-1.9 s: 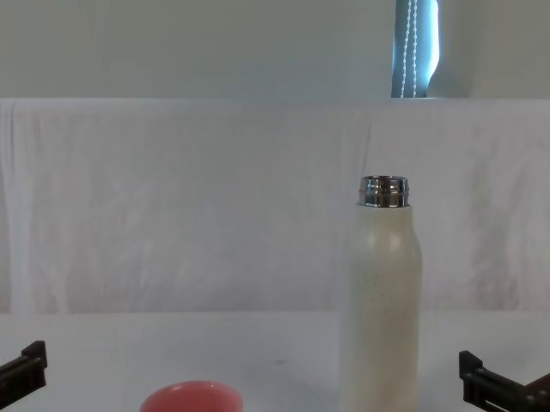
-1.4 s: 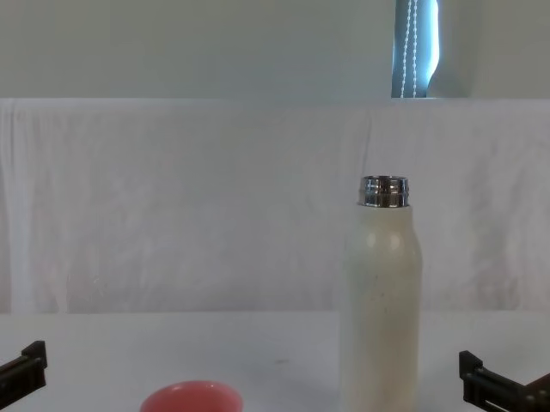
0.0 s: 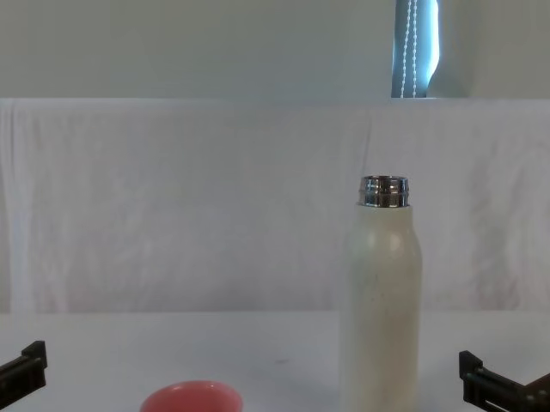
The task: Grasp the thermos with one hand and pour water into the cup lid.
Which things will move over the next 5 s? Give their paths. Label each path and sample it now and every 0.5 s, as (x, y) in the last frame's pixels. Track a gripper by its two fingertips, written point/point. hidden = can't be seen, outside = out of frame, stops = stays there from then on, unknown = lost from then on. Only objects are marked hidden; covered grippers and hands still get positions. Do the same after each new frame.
robot's right gripper: (462, 345)/outside (436, 341)/(522, 326) (402, 336)/(483, 321) (395, 328)/(470, 318) (378, 316)/(451, 308) (365, 307)/(436, 300) (351, 305)/(421, 297) (343, 303)/(410, 294) (339, 305)/(405, 297) (335, 294)/(401, 287) (333, 294)/(395, 288)

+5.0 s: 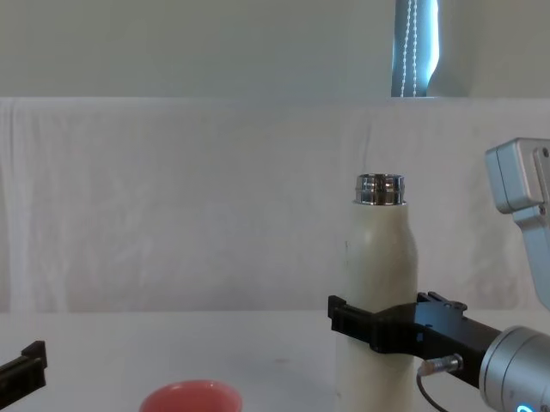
cream thermos bottle: (377, 309) (383, 294) (390, 267) (391, 266) (390, 266) (383, 271) (370, 280) (364, 292) (359, 304) (353, 315) (349, 320)
robot's right gripper: (333, 294)/(395, 288) (337, 274)/(401, 265) (344, 251)/(408, 240) (344, 250)/(409, 239) (343, 254)/(408, 238) (332, 271)/(395, 235) (319, 292)/(375, 235) (323, 315)/(372, 246) (319, 336)/(357, 257) (315, 356)/(343, 273) (313, 363)/(335, 278)

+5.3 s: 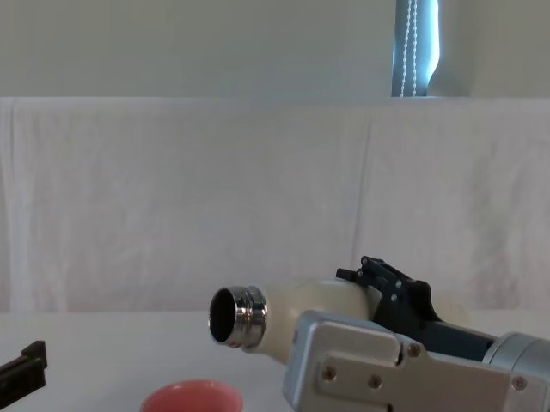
cream thermos bottle: (347, 322) (340, 322) (337, 324) (337, 323) (339, 319) (339, 313) (339, 308) (340, 307) (339, 306) (341, 303) (346, 297)
robot's right gripper: (312, 366)/(331, 280) (308, 367)/(322, 280) (310, 372)/(318, 284) (314, 372)/(319, 285) (317, 366)/(319, 279) (317, 358)/(318, 272) (318, 355)/(319, 269) (318, 354)/(318, 268) (318, 353)/(317, 268) (317, 353)/(318, 267) (316, 341)/(331, 255)

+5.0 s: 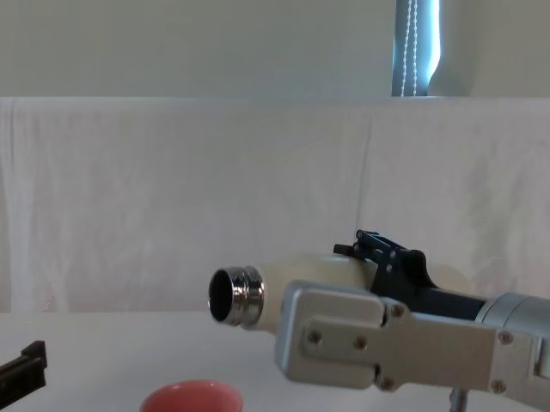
cream thermos bottle: (346, 297) (347, 285) (355, 271) (363, 264) (374, 266) (387, 267) (395, 276) (389, 282) (372, 290) (370, 293) (368, 300)
robot's right gripper: (316, 341)/(331, 255) (310, 318)/(344, 237) (306, 292)/(356, 224) (311, 273)/(372, 223) (316, 264)/(381, 232) (338, 253)/(404, 239) (346, 262)/(413, 254) (344, 264)/(410, 257) (325, 273)/(390, 265) (326, 272)/(390, 266) (324, 284)/(387, 278)

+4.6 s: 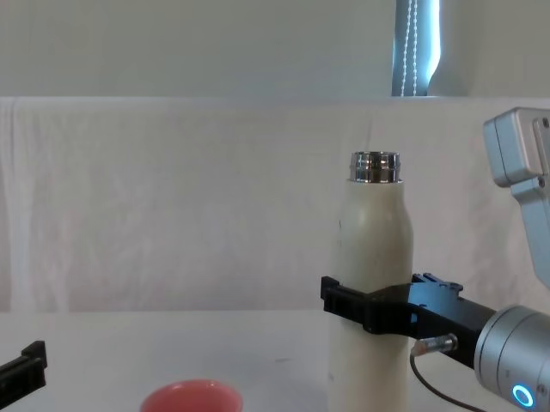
cream thermos bottle: (370, 293) (368, 302) (370, 306) (368, 308) (368, 309) (370, 310) (376, 310) (378, 310) stops
robot's right gripper: (326, 275)/(390, 269) (325, 285)/(388, 279) (325, 289)/(389, 284) (323, 293)/(387, 287) (321, 295)/(387, 288) (327, 295)/(394, 288) (350, 301)/(419, 294) (380, 314)/(451, 307) (414, 327)/(492, 318) (435, 343)/(518, 336) (443, 371)/(527, 366)

